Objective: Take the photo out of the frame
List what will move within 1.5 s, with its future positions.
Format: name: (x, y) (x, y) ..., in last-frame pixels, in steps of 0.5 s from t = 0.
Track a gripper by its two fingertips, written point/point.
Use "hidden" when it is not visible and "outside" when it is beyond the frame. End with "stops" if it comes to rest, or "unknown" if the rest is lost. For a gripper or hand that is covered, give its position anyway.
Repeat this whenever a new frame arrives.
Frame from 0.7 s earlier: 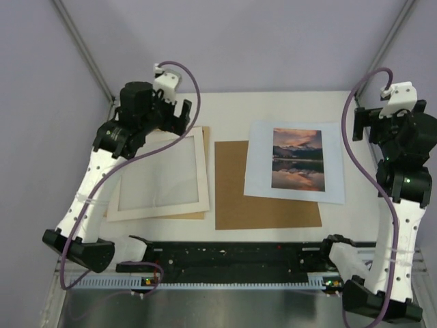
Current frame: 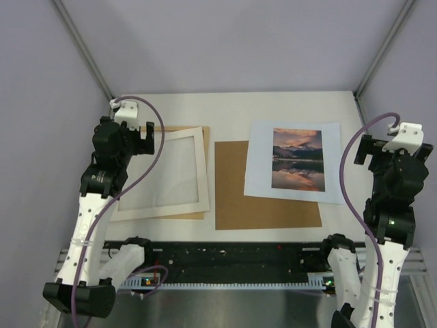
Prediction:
robot's right gripper: (370, 141)/(407, 148) (378, 140)/(415, 151) (381, 136)/(418, 147) (380, 135)/(416, 145)

